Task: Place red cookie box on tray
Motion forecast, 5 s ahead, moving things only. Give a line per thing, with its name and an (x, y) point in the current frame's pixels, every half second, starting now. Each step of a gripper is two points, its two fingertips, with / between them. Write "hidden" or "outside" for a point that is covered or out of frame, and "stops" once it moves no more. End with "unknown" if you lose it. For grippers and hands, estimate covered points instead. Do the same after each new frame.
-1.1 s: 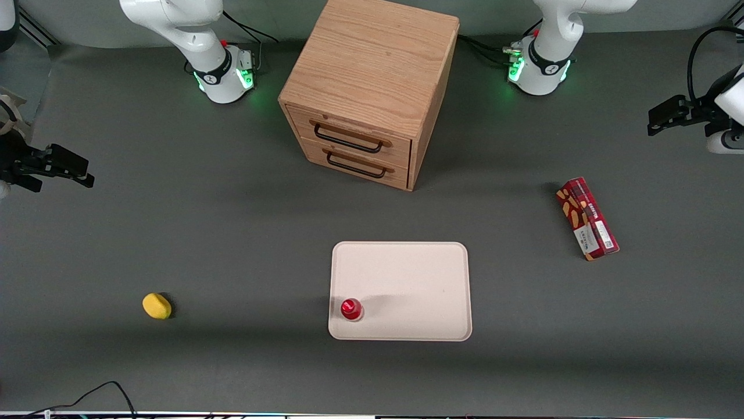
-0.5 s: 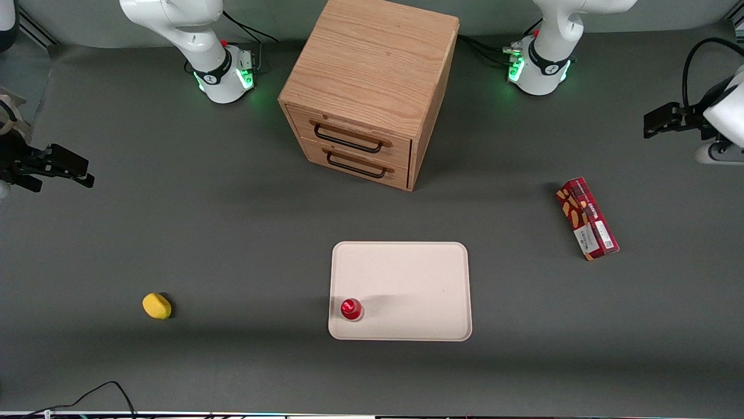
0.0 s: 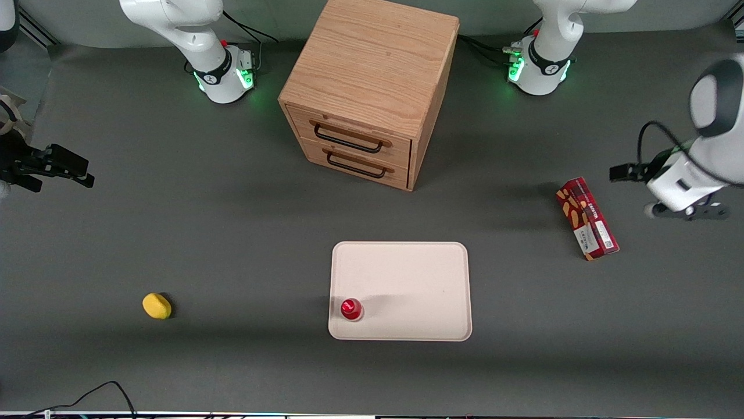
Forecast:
red cookie box: (587, 219) (587, 219) (587, 219) (585, 218) (593, 203) (625, 163) (596, 168) (501, 222) (453, 257) (443, 277) (440, 282)
gripper: (614, 177)/(656, 178) (585, 216)/(619, 214) (577, 220)/(605, 217) (584, 219)/(592, 218) (596, 204)/(605, 203) (649, 148)/(660, 148) (575, 162)/(586, 161) (472, 224)/(481, 221) (442, 268)/(449, 264) (439, 281)/(447, 278) (439, 284)/(446, 282)

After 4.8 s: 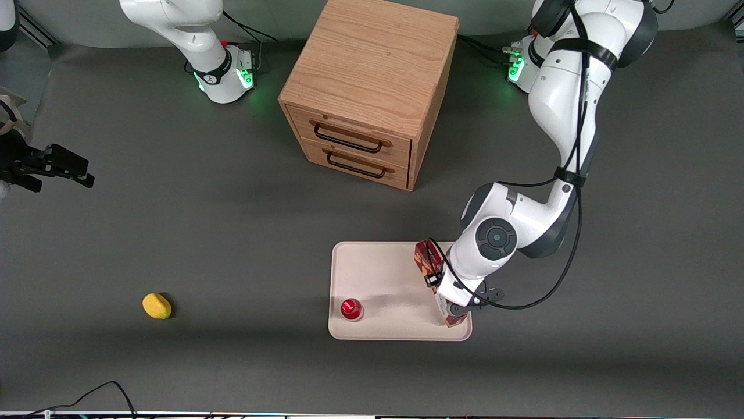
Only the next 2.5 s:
gripper: (439, 283)/(446, 281) (438, 286)/(445, 284) (432, 284)/(457, 277) (444, 250)/(480, 239) (531, 199)/(577, 196) (641, 156)/(689, 159)

